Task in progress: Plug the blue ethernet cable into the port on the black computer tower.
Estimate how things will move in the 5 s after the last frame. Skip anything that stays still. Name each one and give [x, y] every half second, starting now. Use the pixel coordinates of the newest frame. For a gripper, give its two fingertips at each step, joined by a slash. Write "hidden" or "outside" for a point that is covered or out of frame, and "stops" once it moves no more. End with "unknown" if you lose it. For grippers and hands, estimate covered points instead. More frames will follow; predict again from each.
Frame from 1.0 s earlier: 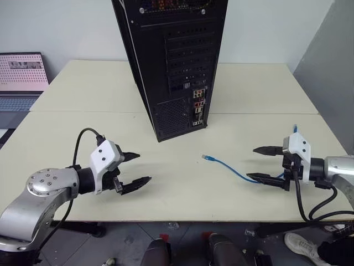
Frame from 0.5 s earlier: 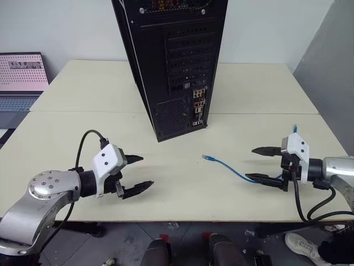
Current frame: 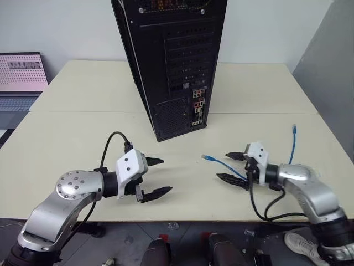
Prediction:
blue ethernet cable: [260, 165] [260, 165] [253, 164] [245, 164] [242, 163] [241, 163] [240, 162] [239, 166] [240, 167] [241, 164] [241, 161]
left gripper: [164, 161]/[173, 187] [166, 160]/[175, 186] [174, 160]/[179, 180] [181, 159]/[184, 175] [183, 163]/[185, 173] [181, 161]/[184, 174] [185, 163]/[186, 172] [186, 163]/[187, 168] [191, 162]/[188, 170] [190, 156]/[187, 164] [187, 148]/[187, 157]
right gripper: [225, 155]/[216, 175] [220, 159]/[215, 168] [211, 162]/[208, 169] [203, 166]/[202, 169] [199, 167]/[199, 169] [197, 166]/[197, 169] [197, 166]/[197, 168] [198, 165]/[197, 171] [200, 154]/[198, 168] [191, 155]/[188, 166] [191, 151]/[188, 155]

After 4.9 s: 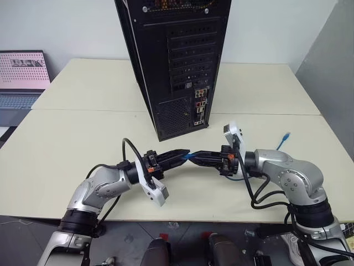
blue ethernet cable: [242, 162] [238, 155] [235, 149] [238, 147] [241, 146] [241, 146] [240, 146] [240, 146] [237, 145] stops
left gripper: [190, 150]/[188, 158] [176, 140]/[185, 151] [161, 129]/[181, 144] [162, 126]/[181, 141] [160, 124]/[181, 139] [159, 123]/[180, 138] [159, 124]/[180, 139] [159, 124]/[180, 140] [159, 124]/[179, 140] [155, 124]/[175, 139] [154, 124]/[173, 139]
right gripper: [190, 154]/[188, 158] [193, 137]/[190, 141] [195, 120]/[192, 123] [200, 113]/[197, 116] [204, 109]/[201, 112] [204, 108]/[202, 110] [203, 108]/[200, 110] [202, 108]/[200, 110] [200, 107]/[197, 109] stops

